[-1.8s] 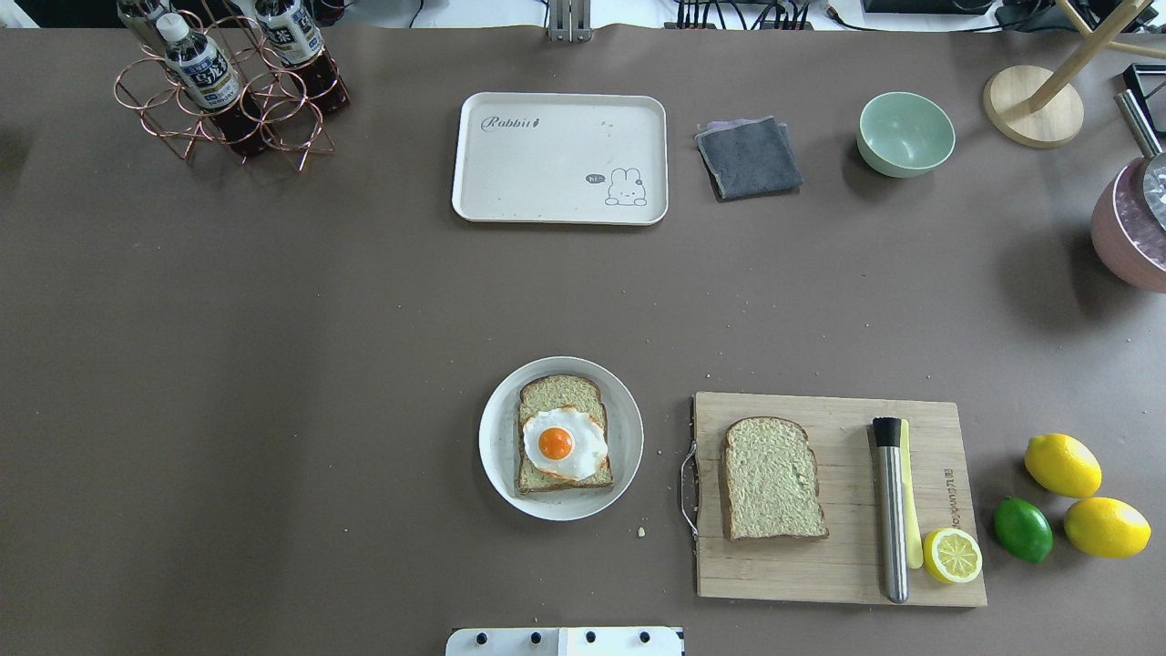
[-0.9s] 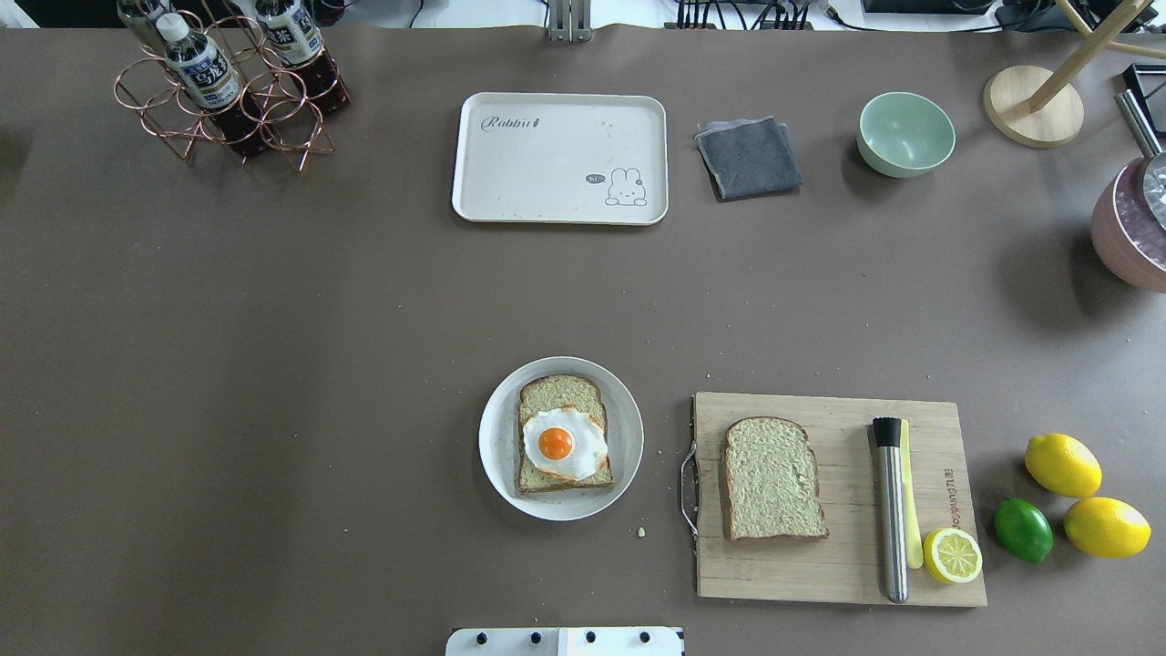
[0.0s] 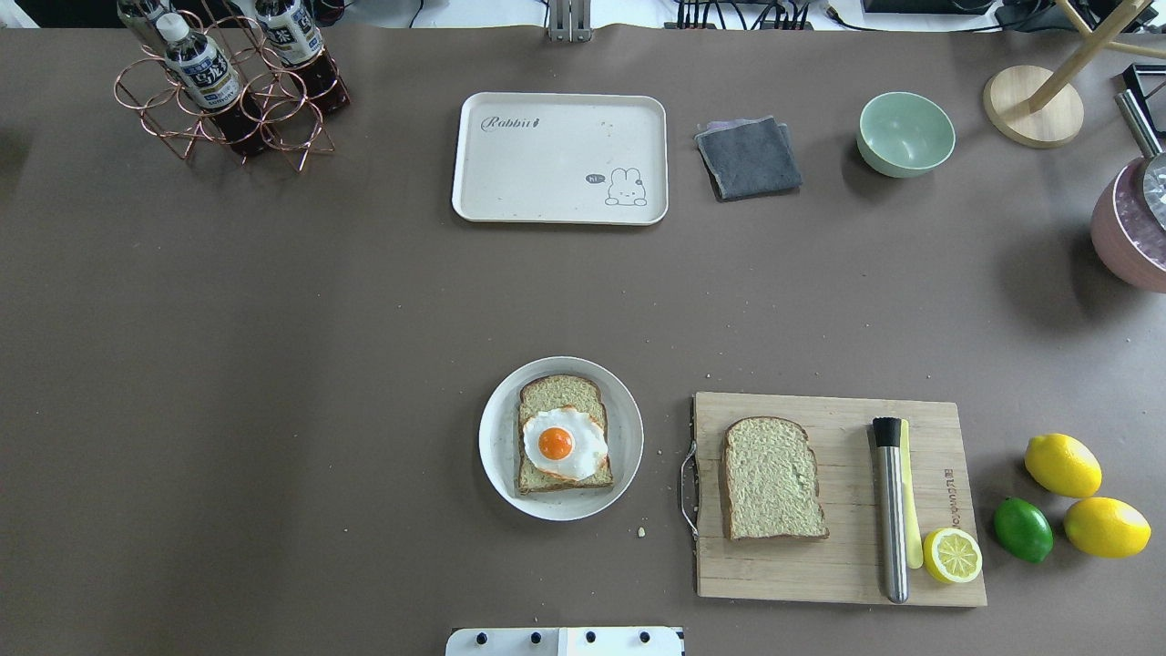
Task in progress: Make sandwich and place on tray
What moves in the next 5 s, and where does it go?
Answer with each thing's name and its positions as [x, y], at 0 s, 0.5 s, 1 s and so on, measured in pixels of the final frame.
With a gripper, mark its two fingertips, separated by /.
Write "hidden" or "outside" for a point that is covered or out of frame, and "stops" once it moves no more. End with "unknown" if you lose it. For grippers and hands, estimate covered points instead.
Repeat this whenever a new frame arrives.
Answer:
robot's right gripper: outside outside outside outside outside outside [1046, 342]/[1111, 340] [895, 380]/[961, 385] [796, 440]/[860, 446] [772, 456]/[821, 463] [781, 459]/[822, 465]

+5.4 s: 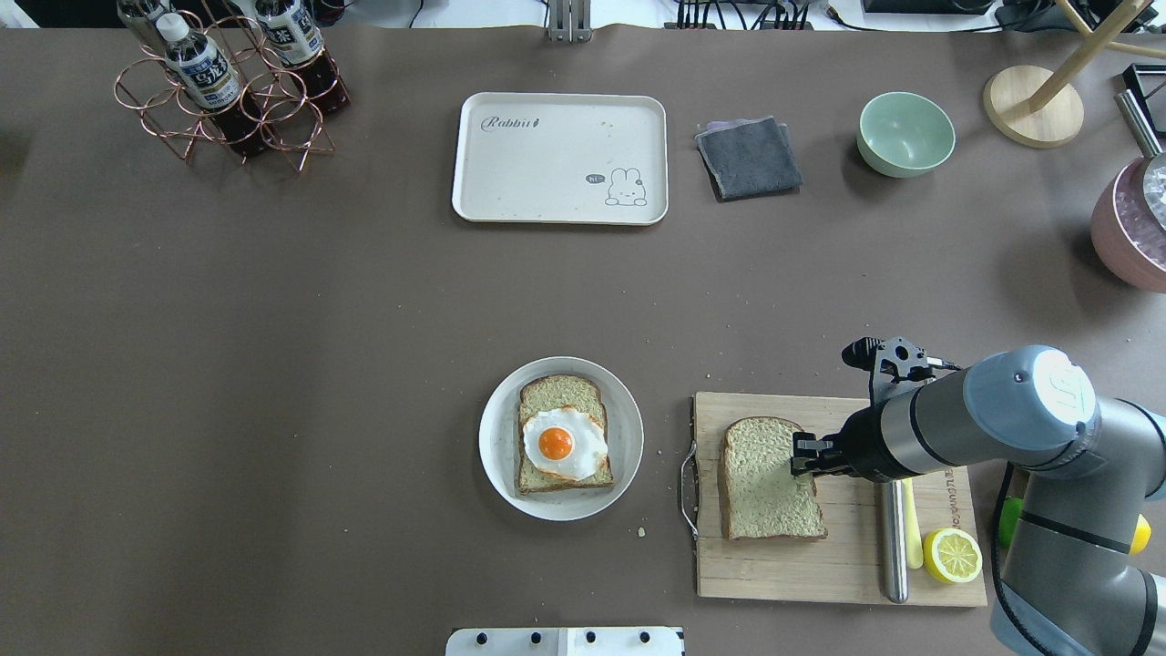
plain bread slice: [771, 479] [756, 471] [724, 453] [668, 439] [566, 421] [558, 426] stops
robot's left gripper: outside outside outside outside outside outside outside outside/[34, 277] [188, 327]/[250, 311] [330, 377]/[399, 367] [417, 423]/[479, 418]
robot's right gripper: [786, 461]/[817, 466] [793, 462]/[797, 463] [753, 436]/[757, 437] [663, 404]/[666, 405] [606, 407]/[609, 408] [593, 417]/[598, 419] [585, 404]/[617, 413] [657, 355]/[713, 377] [787, 294]/[843, 310] [931, 267]/[989, 273] [1028, 272]/[1088, 274]

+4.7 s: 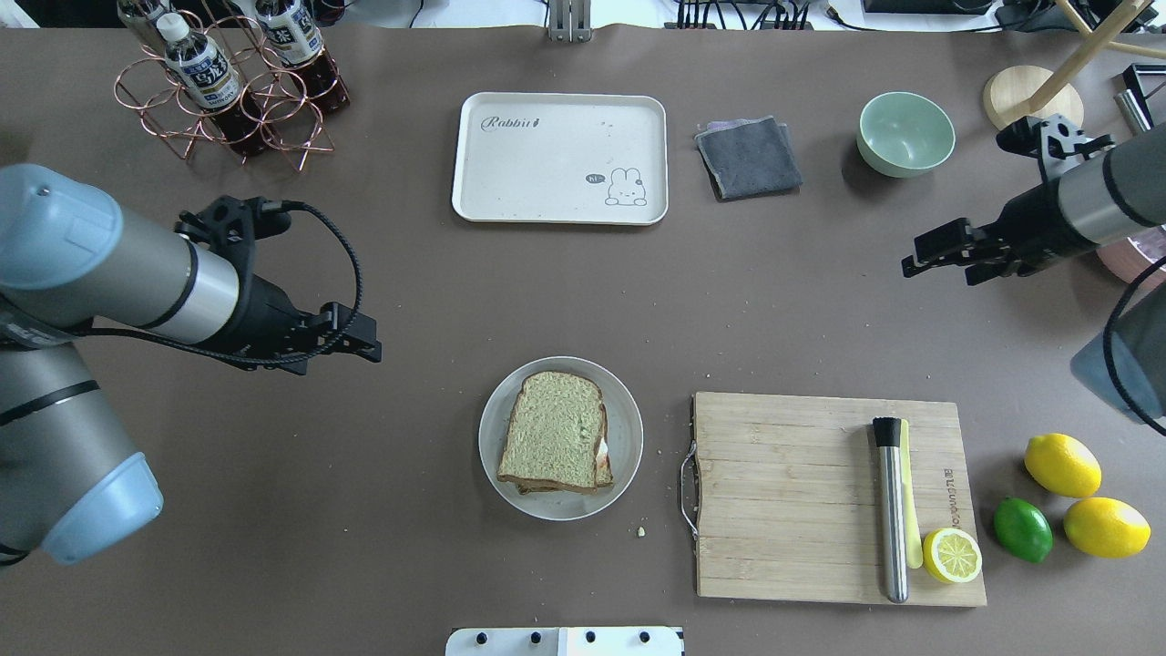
plain bread slice: [552, 432] [552, 432] [552, 432] [552, 432] [552, 432] [558, 393] [563, 252] [562, 186] [561, 133] stops
round white plate: [561, 437] [561, 437] [561, 437] [561, 437] [561, 437] [566, 399] [568, 259] [566, 193] [564, 140] stops
bread slice with egg topping: [563, 434] [563, 434] [563, 434] [563, 434] [563, 434] [568, 397] [570, 257] [569, 194] [568, 144] stops
fried egg: [565, 443] [565, 443] [565, 443] [565, 443] [565, 443] [570, 404] [572, 264] hidden hidden hidden hidden
robot's left gripper: [357, 396]/[425, 389] [433, 431]/[492, 426] [454, 439]/[498, 436] [466, 445]/[503, 443] [487, 447]/[492, 447] [493, 410]/[495, 410] [494, 270]/[496, 270] [491, 176]/[493, 175] [504, 156]/[505, 155] [491, 155]/[512, 147] [425, 125]/[470, 106]
robot's right gripper: [973, 266]/[1032, 270] [1041, 275]/[1101, 276] [1067, 287]/[1127, 289] [1072, 292]/[1132, 295] [1072, 293]/[1132, 296] [1070, 291]/[1130, 293] [1069, 291]/[1130, 293] [1069, 290]/[1129, 293] [1066, 289]/[1126, 291] [1061, 285]/[1121, 288] [1052, 270]/[1112, 275]

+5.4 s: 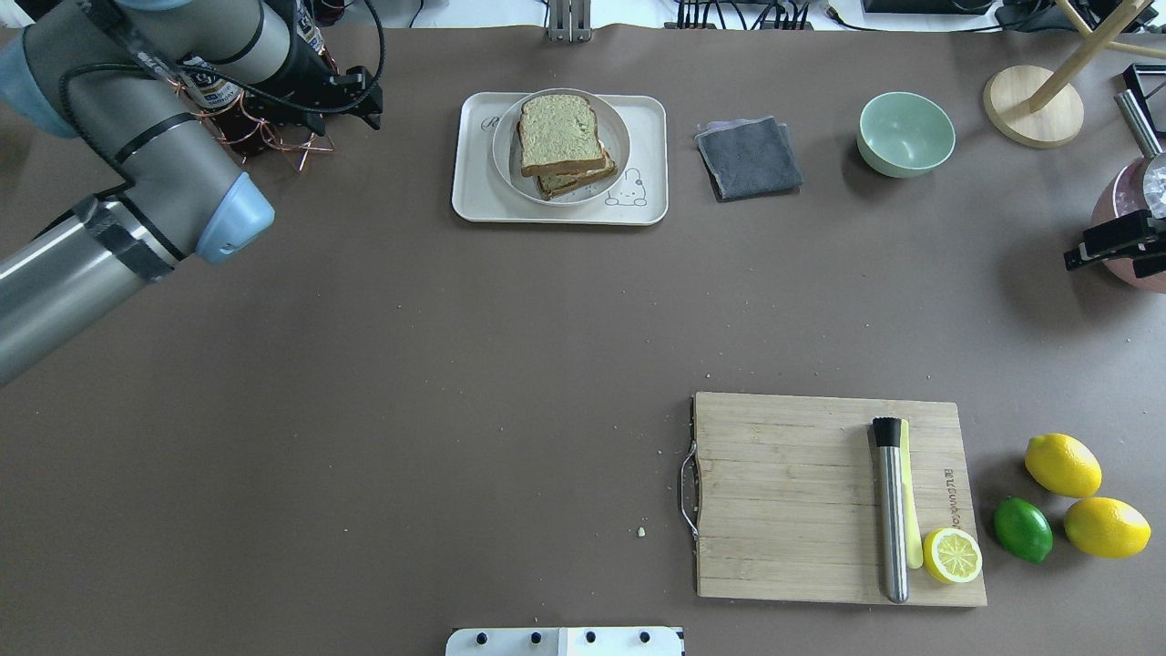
robot's left gripper: [314, 130]/[365, 126] [64, 124]/[124, 143] outside outside outside stops
robot's right gripper: [1071, 261]/[1135, 267] outside outside outside outside outside outside outside outside stops

